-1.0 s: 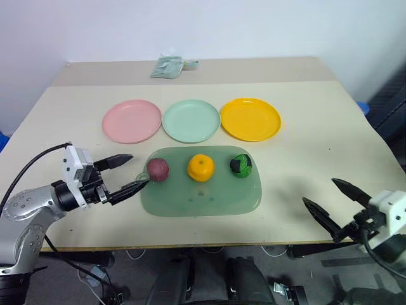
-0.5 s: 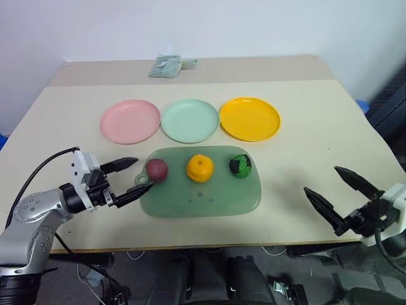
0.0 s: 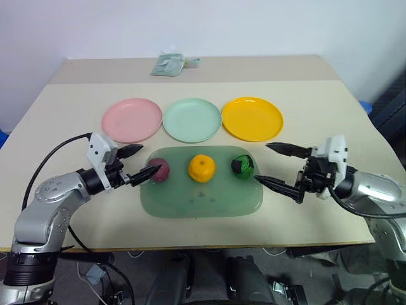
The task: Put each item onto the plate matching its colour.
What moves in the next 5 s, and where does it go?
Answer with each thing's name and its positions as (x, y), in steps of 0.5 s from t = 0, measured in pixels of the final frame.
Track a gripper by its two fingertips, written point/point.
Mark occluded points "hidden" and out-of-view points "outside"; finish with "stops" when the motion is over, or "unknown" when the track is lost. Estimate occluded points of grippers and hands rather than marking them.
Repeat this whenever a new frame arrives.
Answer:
purple round fruit: (157, 170) (157, 170) (160, 163) (138, 116) (137, 117) (136, 119) (135, 121) (130, 121) stops
orange fruit: (200, 168) (200, 168) (200, 168) (204, 167) (202, 167) (199, 167) (199, 166) (197, 165) (203, 127) (239, 106) (244, 120)
left gripper: (144, 146)/(162, 165) (146, 154)/(163, 172) (154, 158)/(169, 168) (129, 114)/(149, 113) (125, 121)/(149, 124) (128, 141)/(149, 156) (135, 160)/(149, 185) (140, 172)/(149, 203) (142, 167)/(155, 195) (145, 165)/(162, 190) (147, 172)/(162, 199)
right gripper: (265, 145)/(254, 176) (251, 144)/(246, 177) (245, 136)/(238, 170) (244, 130)/(233, 160) (231, 125)/(218, 154) (213, 131)/(200, 159) (204, 144)/(194, 170) (199, 154)/(188, 176) (207, 119)/(194, 137) (240, 98)/(228, 108) (250, 92)/(232, 105)

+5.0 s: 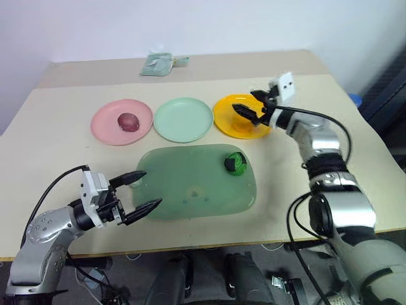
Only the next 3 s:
green and black toy vegetable: (235, 164) (237, 164) (236, 163) (228, 156) (213, 143) (198, 129) (192, 124)
left gripper: (147, 172)/(162, 199) (155, 170)/(166, 198) (155, 174)/(167, 201) (151, 174)/(165, 200) (144, 166)/(162, 189) (137, 159)/(159, 178) (133, 152)/(155, 170)
right gripper: (250, 92)/(232, 105) (248, 138)/(233, 155) (239, 151)/(225, 165) (232, 143)/(220, 157) (229, 124)/(215, 140) (225, 104)/(209, 124) (246, 117)/(226, 137)

